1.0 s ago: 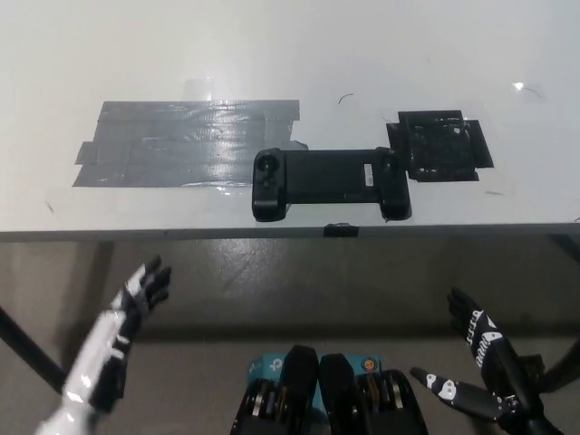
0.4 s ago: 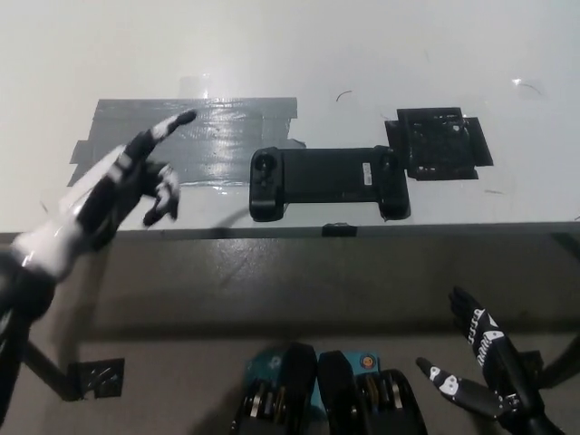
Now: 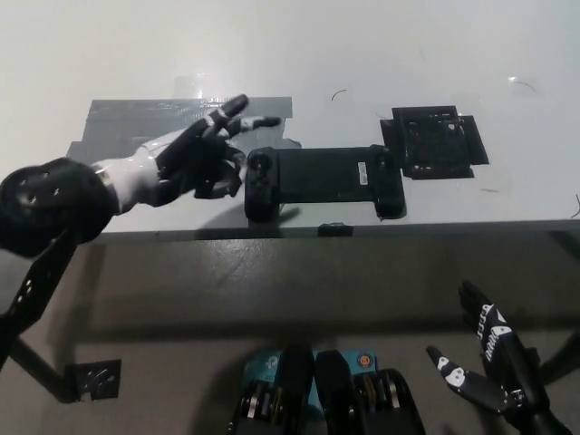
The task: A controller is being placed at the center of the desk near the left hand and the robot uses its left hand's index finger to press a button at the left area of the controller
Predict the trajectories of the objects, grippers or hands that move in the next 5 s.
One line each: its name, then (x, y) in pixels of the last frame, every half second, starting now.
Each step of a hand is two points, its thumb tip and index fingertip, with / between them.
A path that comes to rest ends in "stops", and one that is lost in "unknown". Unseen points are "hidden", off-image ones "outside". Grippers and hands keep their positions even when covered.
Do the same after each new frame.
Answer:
left robot hand: (245, 98)/(279, 121) (263, 128)/(287, 156) (236, 129)/(257, 162) (251, 129)/(268, 161) (246, 134)/(259, 167) (244, 140)/(254, 172) (254, 143)/(265, 173) (260, 146)/(268, 173) (260, 148)/(268, 174) (258, 147)/(270, 174) (256, 155)/(270, 176)
right robot hand: (429, 348)/(465, 283) (432, 336)/(465, 274) (437, 334)/(465, 273) (441, 331)/(465, 272) (443, 328)/(464, 269) (444, 323)/(463, 264) (444, 320)/(463, 262) (444, 319)/(463, 261) (443, 318)/(462, 259) (440, 309)/(460, 254) (439, 304)/(461, 248)

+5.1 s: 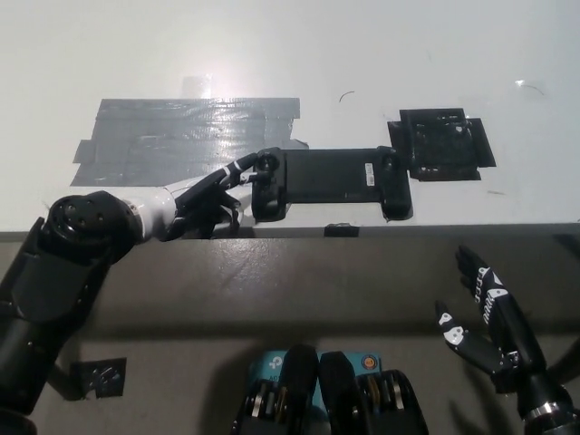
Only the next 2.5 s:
left robot hand: (256, 157)/(270, 177) (257, 148)/(278, 167) (249, 142)/(280, 160) (205, 228)/(230, 234) (183, 359)/(229, 346) (159, 347)/(193, 326)
right robot hand: (439, 303)/(461, 247) (439, 303)/(461, 246) (439, 304)/(461, 248) (439, 312)/(462, 254) (432, 349)/(462, 286) (422, 353)/(457, 285)

